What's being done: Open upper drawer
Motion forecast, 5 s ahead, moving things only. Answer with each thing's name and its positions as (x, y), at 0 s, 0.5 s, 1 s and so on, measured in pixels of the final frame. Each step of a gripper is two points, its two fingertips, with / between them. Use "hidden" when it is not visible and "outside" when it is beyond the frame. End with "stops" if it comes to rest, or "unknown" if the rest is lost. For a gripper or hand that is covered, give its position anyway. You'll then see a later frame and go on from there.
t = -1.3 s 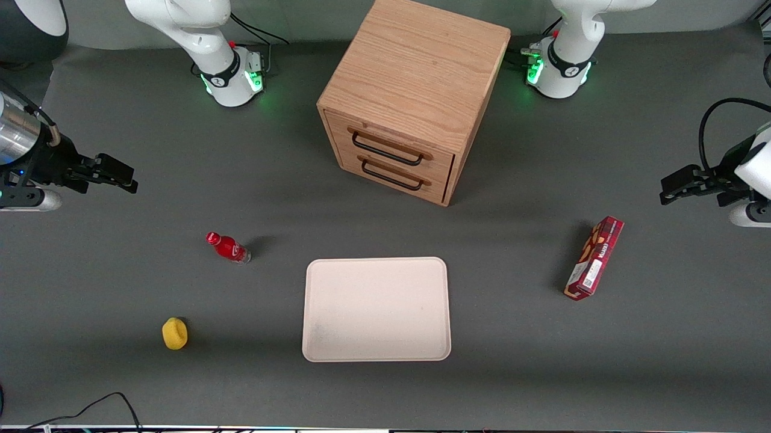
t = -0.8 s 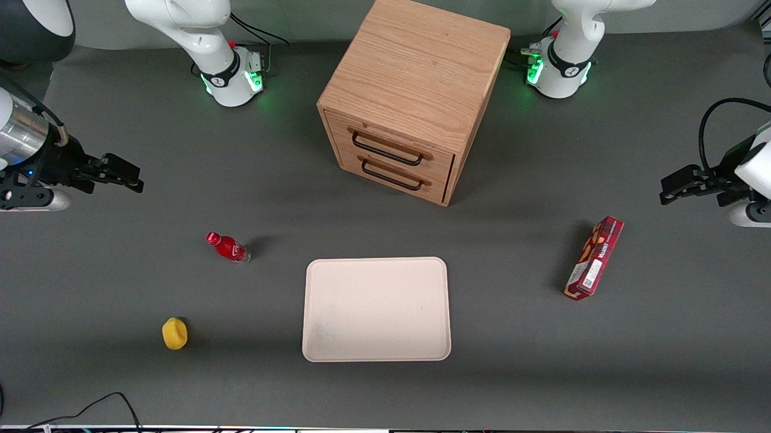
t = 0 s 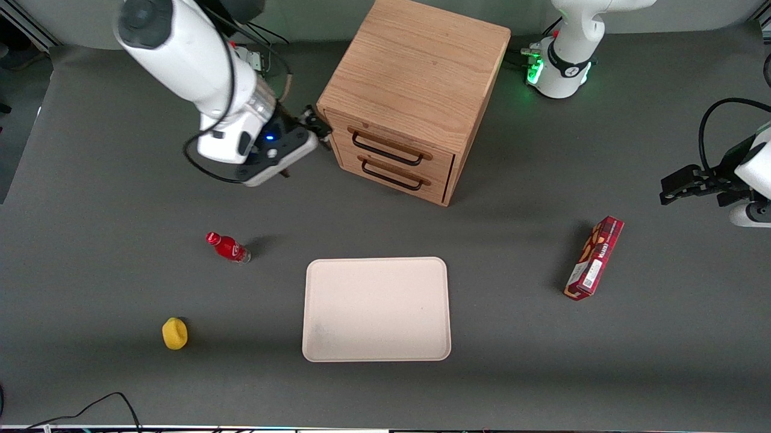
wooden upper drawer with black handle: (406, 103) (406, 103) (406, 103) (406, 103) (404, 108) (392, 133) (379, 161) (371, 179) (366, 191) stops
gripper: (289, 173)/(327, 149) (333, 181)/(361, 151) (357, 177)/(379, 144) (367, 182)/(386, 149) (368, 190)/(387, 157) (343, 224)/(362, 190) (321, 249)/(343, 216) (311, 267)/(334, 233) (302, 282)/(326, 247) (294, 291)/(322, 256) (190, 250)/(227, 228)

